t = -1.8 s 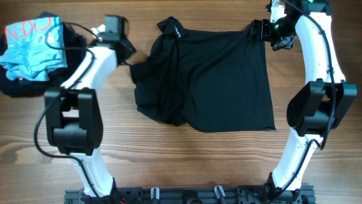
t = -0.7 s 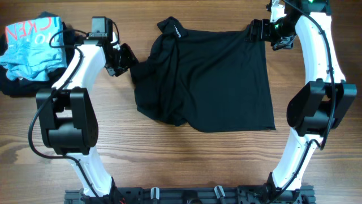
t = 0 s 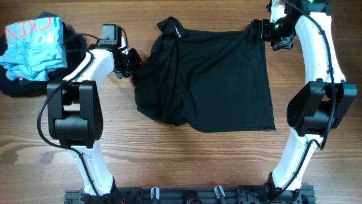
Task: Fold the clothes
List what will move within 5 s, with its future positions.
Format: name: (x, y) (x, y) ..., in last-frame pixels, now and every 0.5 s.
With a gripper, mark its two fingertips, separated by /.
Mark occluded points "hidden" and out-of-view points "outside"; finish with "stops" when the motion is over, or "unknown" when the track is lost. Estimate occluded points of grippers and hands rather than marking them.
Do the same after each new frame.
black polo shirt: (207, 80) (200, 78) (195, 76) stops
robot's left gripper: (137, 70)/(143, 66) (133, 55)/(133, 55) (104, 42)/(118, 32) (94, 51)/(116, 36) (102, 67)/(130, 54) (115, 94)/(142, 82) (122, 107)/(143, 97) (130, 113)/(143, 106) (134, 108)/(144, 102) (138, 105)/(138, 105) (125, 93)/(125, 93)
robot's right gripper: (247, 40)/(271, 44) (247, 40)/(271, 44) (247, 40)/(271, 44) (248, 38)/(273, 42) (258, 40)/(287, 46) (257, 61)/(282, 70) (248, 94)/(271, 104) (246, 95)/(268, 104) stops

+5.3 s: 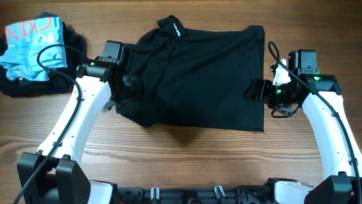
robot's left gripper: (111, 104)/(134, 95) (130, 113)/(142, 110) (142, 129)/(156, 125) (140, 123)/(154, 118) (143, 117)/(145, 116) (134, 121)/(141, 120) (135, 129)/(152, 126) (145, 106)/(161, 102) (139, 94)/(154, 89) (135, 92)/(151, 87) (134, 92)/(151, 87)
robot's right gripper: (246, 94)/(268, 103) (246, 94)/(268, 103) (246, 94)/(268, 102) (246, 94)/(268, 102) (246, 93)/(268, 101) (246, 94)/(268, 101) (245, 101)/(268, 110) (250, 128)/(250, 128) (248, 127)/(248, 127) (246, 131)/(246, 131) (250, 128)/(250, 128)

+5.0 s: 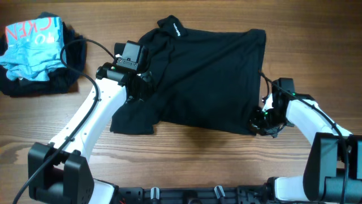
black polo shirt: (189, 80) (193, 80) (198, 80) (198, 80) (198, 80) (198, 81) (197, 85) stops
robot's left gripper: (134, 92)/(151, 87) (134, 90)/(151, 85) (133, 93)/(150, 87) (133, 116)/(139, 114) (145, 129)/(145, 129) (144, 141)/(144, 141) (145, 156)/(145, 156) (145, 133)/(145, 133) (157, 67)/(158, 67) (164, 22)/(170, 22) (163, 25)/(174, 31)
robot's right gripper: (250, 128)/(250, 128) (264, 123)/(265, 123) (274, 122)/(274, 123) (271, 97)/(286, 107) (260, 91)/(275, 100) (260, 90)/(275, 98) (260, 89)/(275, 97) (258, 79)/(273, 85) (241, 59)/(260, 61) (240, 66)/(260, 68) (240, 70)/(260, 72)

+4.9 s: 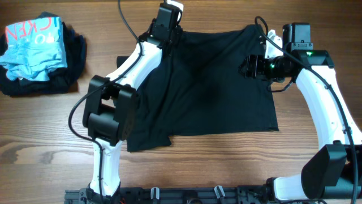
robot's left gripper: (163, 24)/(173, 28) (165, 30)/(175, 37) (168, 28)/(177, 34) (170, 34)/(171, 35) (146, 21)/(146, 21) (114, 19)/(128, 16) (133, 33)/(146, 29) (152, 29)/(161, 27) (155, 27)/(160, 26) (150, 23)/(155, 22) (147, 10)/(152, 10)
robot's right gripper: (240, 69)/(260, 72) (240, 70)/(260, 73) (240, 70)/(260, 73) (240, 69)/(260, 71) (240, 69)/(260, 71) (240, 69)/(260, 71) (243, 47)/(260, 48) (240, 44)/(248, 43) (242, 53)/(242, 53) (245, 60)/(245, 60) (255, 62)/(257, 62)

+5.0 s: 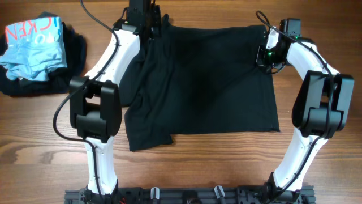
black polo shirt: (197, 82) (199, 82) (199, 83) (199, 83) (199, 83) (199, 83) (197, 80) (194, 76) (191, 72) (188, 72) (186, 71)
robot's left gripper: (147, 10)/(152, 10) (145, 10)/(158, 12) (142, 2)/(156, 3) outside (148, 4)/(161, 4) (151, 12)/(162, 13) (155, 19)/(162, 21) (152, 16)/(152, 16) (125, 2)/(127, 1) (123, 16)/(125, 15) (132, 31)/(132, 31)
robot's right gripper: (255, 62)/(257, 62) (248, 62)/(259, 65) (237, 61)/(251, 63) (235, 64)/(249, 66) (234, 65)/(249, 66) (234, 65)/(248, 67) (234, 65)/(248, 67) (233, 64)/(249, 66) (233, 64)/(249, 66) (234, 68)/(250, 69) (240, 79)/(243, 79)

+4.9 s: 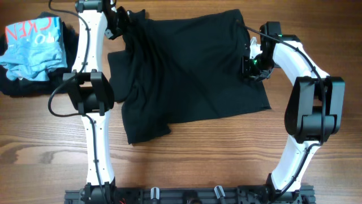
black polo shirt: (186, 71) (190, 72) (194, 72) (200, 74) (206, 75) (212, 76) stops
robot's left gripper: (129, 30)/(129, 30) (142, 38)/(142, 38) (156, 43)/(156, 43) (171, 55)/(171, 55) (169, 53)/(169, 53) (174, 47)/(174, 47) (180, 47)/(182, 47) (115, 38)/(137, 34) (115, 92)/(131, 84) (151, 116)/(159, 112) (164, 132)/(177, 129)
robot's right gripper: (239, 77)/(244, 78) (241, 86)/(241, 86) (250, 89)/(250, 89) (280, 94)/(280, 94) (291, 78)/(297, 82) (298, 82)/(308, 88) (301, 82)/(313, 89) (301, 78)/(316, 87) (300, 77)/(316, 87) (291, 88)/(306, 97) (285, 91)/(299, 101)

